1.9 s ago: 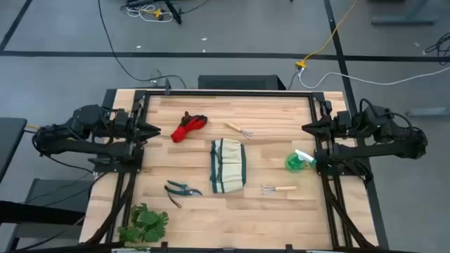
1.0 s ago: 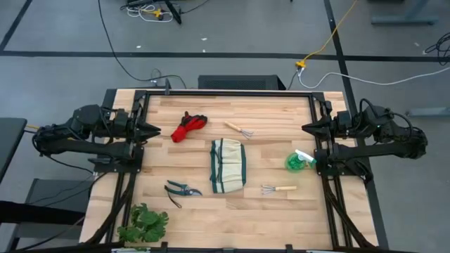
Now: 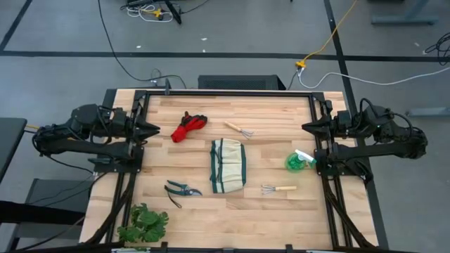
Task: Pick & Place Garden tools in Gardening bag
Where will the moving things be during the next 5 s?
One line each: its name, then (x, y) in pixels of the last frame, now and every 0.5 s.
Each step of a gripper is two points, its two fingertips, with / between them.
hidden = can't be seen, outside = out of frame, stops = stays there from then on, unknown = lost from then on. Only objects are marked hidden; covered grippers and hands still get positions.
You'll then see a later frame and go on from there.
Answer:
robot's left gripper: (161, 129)/(160, 131) (160, 126)/(160, 129) (160, 126)/(160, 129) (161, 126)/(161, 129) (170, 129)/(169, 132) stops
robot's right gripper: (301, 128)/(300, 126) (302, 116)/(302, 115) (251, 130)/(251, 129) (229, 152)/(229, 151) (218, 164)/(218, 163) (221, 165)/(221, 164) (219, 164)/(220, 163) (218, 160)/(220, 157) (216, 163)/(218, 159) (215, 164)/(217, 160) (221, 161)/(223, 157)

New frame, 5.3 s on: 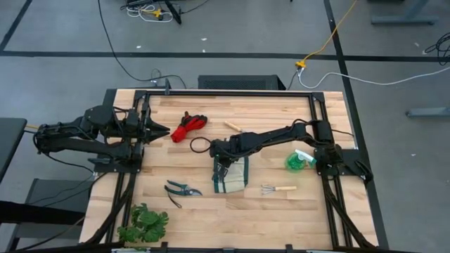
cream and green gardening bag: (231, 166) (231, 166) (232, 166) (232, 166) (225, 164) (216, 162) (206, 160) (210, 161) stops
robot's left gripper: (171, 130)/(170, 132) (171, 130)/(170, 132) (171, 130)/(170, 133) (171, 130)/(170, 133) (171, 130)/(170, 133) (171, 131)/(171, 134) (171, 131)/(171, 134) (171, 131)/(171, 134) (177, 140)/(176, 142) (189, 159)/(189, 162) (194, 166)/(193, 168)
robot's right gripper: (221, 161)/(223, 157) (219, 163)/(221, 159) (220, 162)/(221, 160) (220, 161)/(220, 161) (216, 155)/(216, 155) (215, 149)/(215, 149) stops

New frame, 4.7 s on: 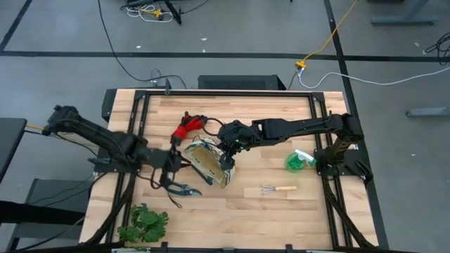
robot's left gripper: (191, 162)/(190, 165) (196, 165)/(195, 167) (198, 167)/(195, 174) (202, 163)/(200, 170) (205, 162)/(203, 169) (205, 165)/(202, 172) (204, 171)/(203, 173) (202, 178)/(202, 179) (200, 184)/(200, 184) (203, 191)/(203, 191) (200, 191)/(200, 191)
robot's right gripper: (218, 147)/(218, 147) (217, 147)/(217, 147) (217, 147)/(217, 147) (216, 147)/(216, 147) (216, 147)/(216, 147) (216, 147)/(216, 147) (217, 146)/(217, 146) (223, 138)/(223, 138) (227, 130)/(227, 130) (230, 124)/(230, 124) (232, 124)/(232, 124)

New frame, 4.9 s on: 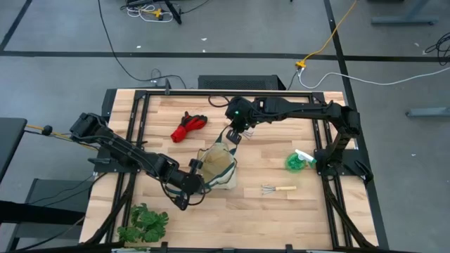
robot's left gripper: (201, 190)/(201, 191) (202, 187)/(202, 188) (205, 183)/(204, 186) (208, 178)/(206, 187) (212, 177)/(210, 186) (206, 164)/(204, 173) (188, 143)/(188, 153) (172, 127)/(175, 136) (169, 122)/(174, 129) (173, 121)/(178, 125) (181, 122)/(186, 127)
robot's right gripper: (232, 123)/(232, 123) (232, 127)/(232, 127) (232, 131)/(233, 128) (231, 134)/(233, 129) (231, 134)/(233, 129) (231, 134)/(233, 129) (234, 136)/(236, 130) stops

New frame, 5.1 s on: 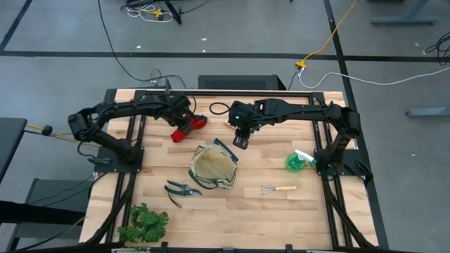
red and black gardening gloves: (188, 126) (188, 128) (188, 128) (188, 126) (192, 118) (198, 118) (202, 136) (202, 150) (208, 157) (212, 157) (213, 157)
robot's left gripper: (181, 123)/(186, 127) (183, 126)/(188, 131) (184, 129)/(186, 131) (184, 128)/(184, 128) (184, 116)/(185, 117) (189, 120)/(190, 120) (195, 137)/(195, 137) (193, 150)/(193, 151) (202, 157)/(202, 158) (207, 157)/(207, 158) (207, 156)/(207, 157)

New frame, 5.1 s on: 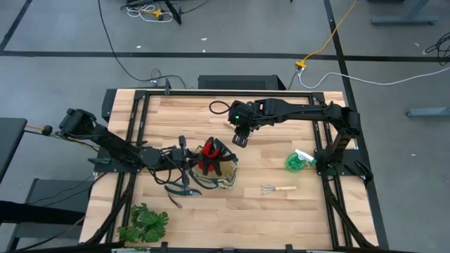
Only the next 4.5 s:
red and black gardening gloves: (213, 157) (221, 160) (229, 167) (229, 169) (229, 169) (228, 173) (229, 173) (229, 173) (229, 172) (226, 171)
robot's left gripper: (207, 157)/(207, 158) (214, 160)/(214, 161) (222, 165)/(222, 165) (222, 166)/(222, 169) (222, 166)/(222, 169) (222, 166)/(222, 171) (222, 164)/(222, 174) (221, 162)/(222, 173) (218, 159)/(220, 173) (216, 160)/(217, 173)

